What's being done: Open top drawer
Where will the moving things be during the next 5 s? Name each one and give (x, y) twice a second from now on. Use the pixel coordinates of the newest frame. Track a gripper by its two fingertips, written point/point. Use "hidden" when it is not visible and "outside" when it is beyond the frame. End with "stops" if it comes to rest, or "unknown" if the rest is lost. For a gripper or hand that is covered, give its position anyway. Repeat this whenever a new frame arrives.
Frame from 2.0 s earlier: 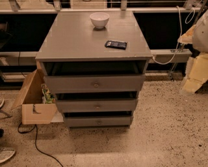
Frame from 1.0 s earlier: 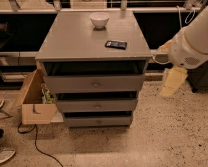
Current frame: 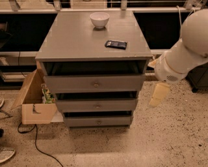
robot gripper with yellow fingers: (148, 65)/(151, 107) (144, 77)/(148, 114) (141, 79)/(144, 114) (136, 78)/(140, 111) (126, 75)/(134, 107) (119, 72)/(128, 103) (115, 68)/(123, 98) (115, 69)/(121, 95) (115, 72)/(119, 91) (116, 75)/(118, 88) (116, 76)/(118, 87)

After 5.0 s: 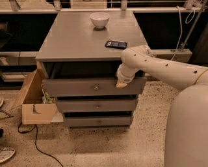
gray top drawer: (95, 80) (95, 80) (95, 80) (95, 80) (95, 80) (95, 80) (95, 81) (95, 83) (95, 86) (95, 87) (96, 87)
robot gripper with yellow fingers: (116, 76)/(118, 87) (116, 75)/(119, 90) (116, 75)/(119, 93) (117, 73)/(122, 97) (117, 72)/(123, 98) (118, 73)/(123, 96) (120, 79)/(123, 91) (121, 83)/(123, 94) (122, 86)/(124, 97) (122, 88)/(125, 99) (123, 89)/(125, 100)

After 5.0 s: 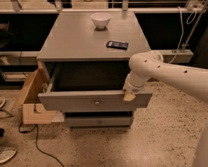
gray top drawer: (96, 87) (95, 88) (95, 88) (95, 89) (95, 89) (94, 92) (94, 95) stops
robot gripper with yellow fingers: (123, 89)/(125, 100) (123, 89)/(125, 101) (123, 90)/(126, 104) (123, 88)/(128, 112) (124, 87)/(128, 112) (127, 94)/(130, 112) (131, 101)/(133, 113) (131, 103)/(133, 114) (132, 103)/(133, 115) (133, 102)/(134, 118) (135, 97)/(136, 125)

